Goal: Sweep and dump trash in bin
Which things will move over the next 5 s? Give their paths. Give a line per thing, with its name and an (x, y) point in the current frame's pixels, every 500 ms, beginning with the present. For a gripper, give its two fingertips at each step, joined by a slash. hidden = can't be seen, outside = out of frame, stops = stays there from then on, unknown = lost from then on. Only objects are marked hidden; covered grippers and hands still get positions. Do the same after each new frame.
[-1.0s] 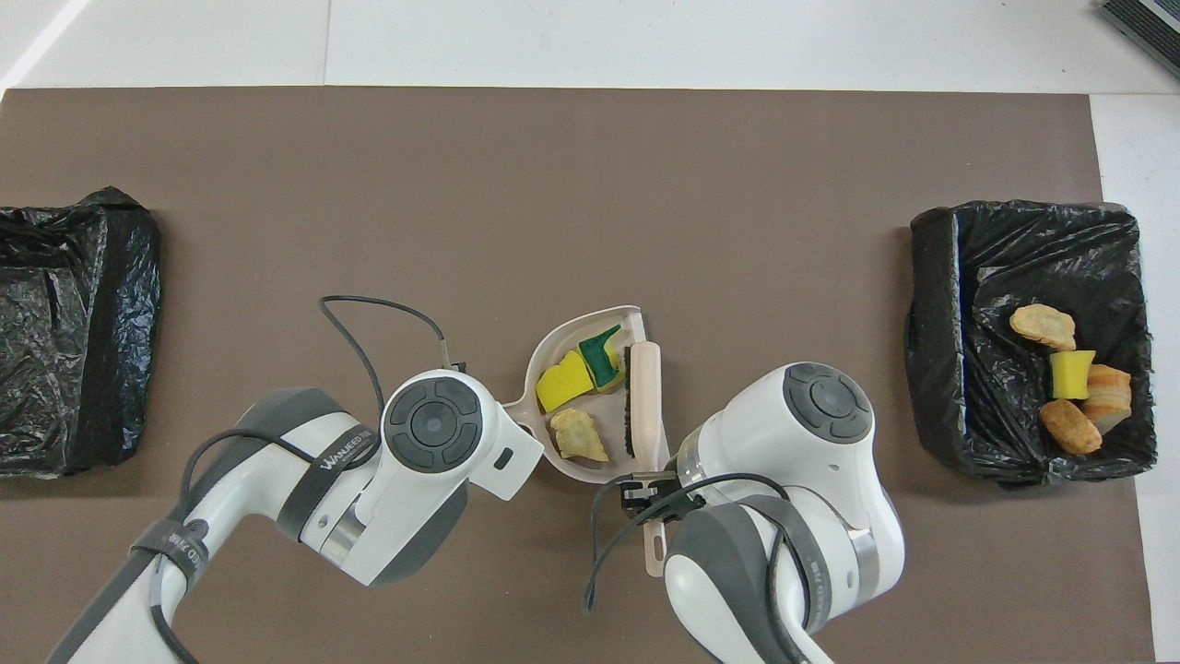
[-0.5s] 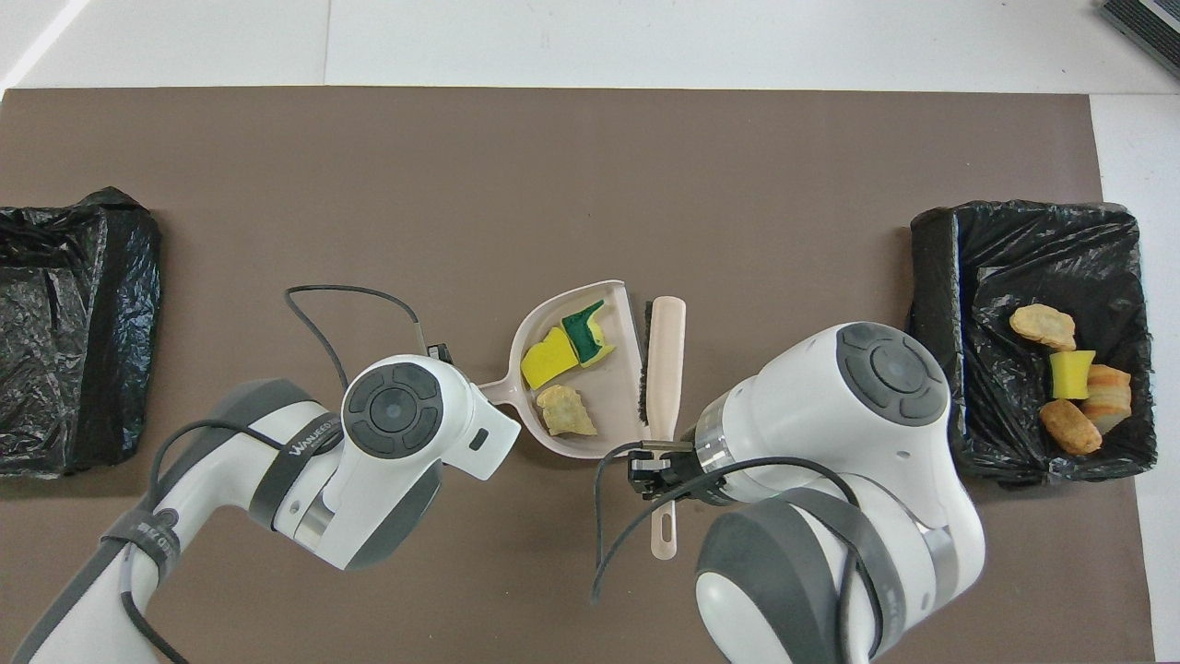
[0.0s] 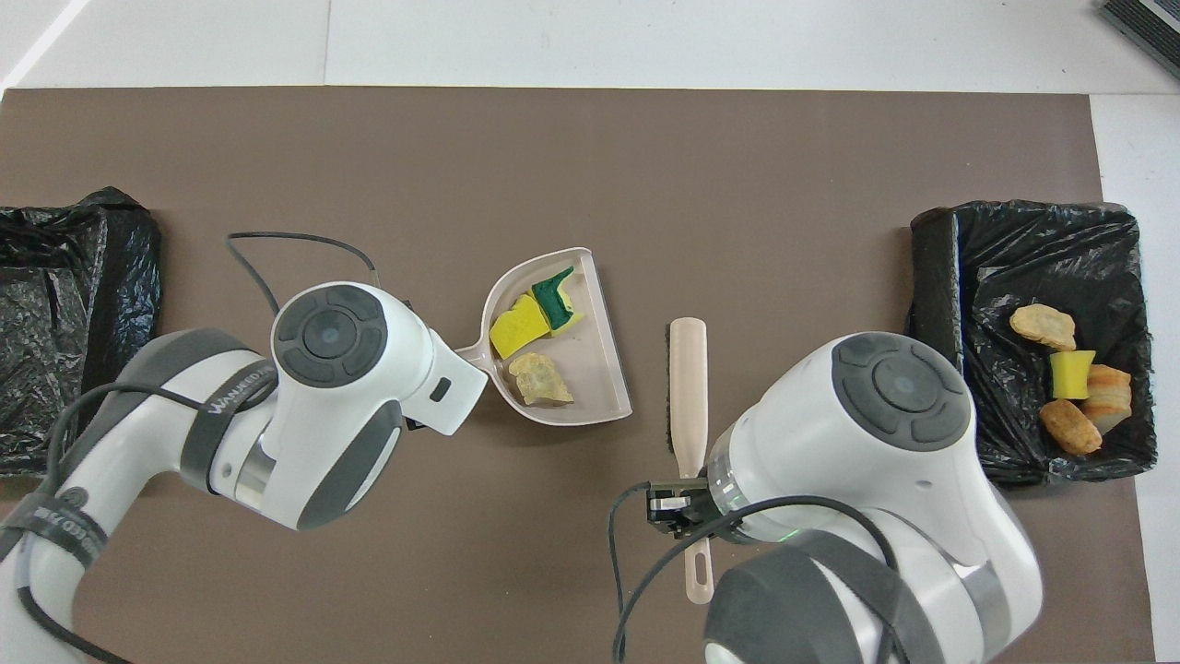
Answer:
beige dustpan: (542, 341) (435, 295) (279, 288) (85, 338) (9, 305) hidden (0, 304) (0, 313) (0, 322) (61, 350) (197, 357)
beige hand brush: (691, 454) (640, 516) (573, 529) (572, 526) (570, 514) stops
yellow sponge piece: (518, 326) (413, 280) (266, 268) (68, 309) hidden hidden hidden hidden (0, 358) hidden hidden
green and yellow sponge: (555, 301) (460, 252) (324, 246) (136, 296) (15, 265) hidden (11, 299) (18, 302) (27, 306) hidden (28, 306)
bread piece: (538, 380) (433, 337) (281, 331) (76, 379) hidden hidden (48, 354) (54, 354) stops
robot's left gripper: (423, 379)/(418, 354) (304, 330)/(300, 302) (129, 309)/(129, 280) outside outside outside outside outside outside outside (11, 365)/(15, 328)
robot's right gripper: (705, 528)/(681, 527) (658, 585)/(635, 585) (585, 591)/(564, 591) (587, 581)/(568, 582) (583, 572)/(564, 573) (585, 567)/(561, 567) (630, 514)/(562, 515) (718, 377)/(647, 372) (812, 307)/(733, 304) (1020, 248)/(923, 250) (1173, 317)/(1061, 312)

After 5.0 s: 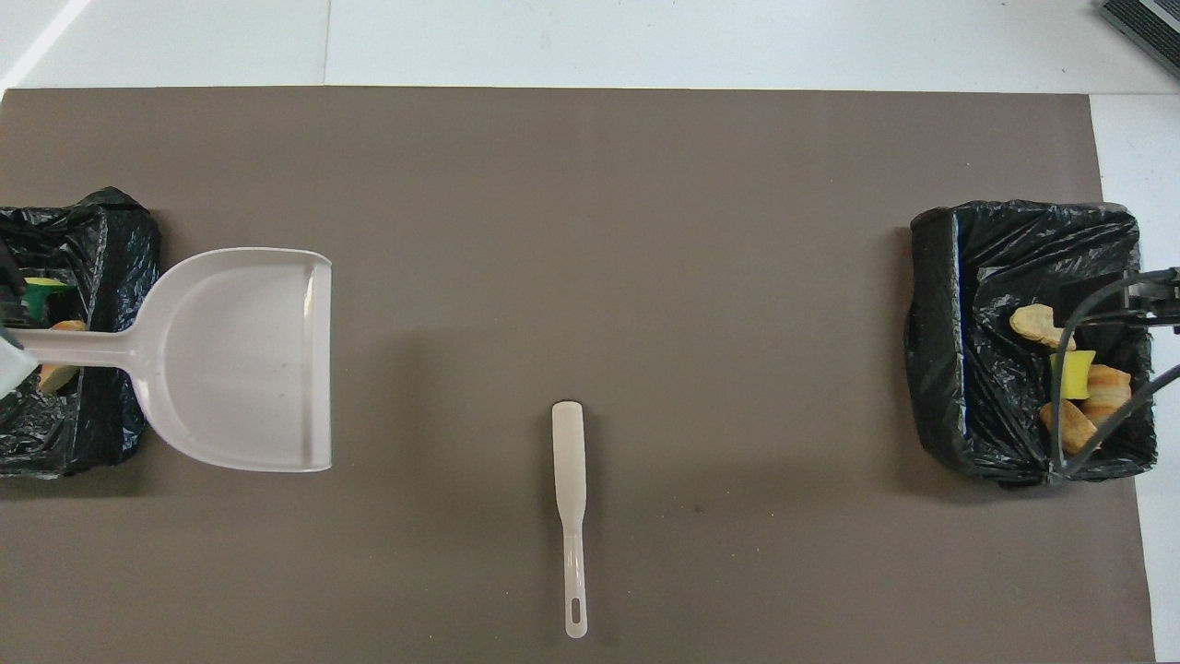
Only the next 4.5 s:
beige dustpan: (208, 358) (338, 284) (429, 223) (503, 186) (555, 213) (567, 230) stops
robot's left gripper: (31, 367)/(33, 330) (188, 352)/(175, 322) (336, 327)/(313, 307) (470, 288)/(444, 279) (555, 308)/(531, 306) (568, 320)/(504, 324) (464, 289)/(383, 302) (276, 250)/(182, 252) (173, 255)/(78, 245) (158, 273)/(61, 264)

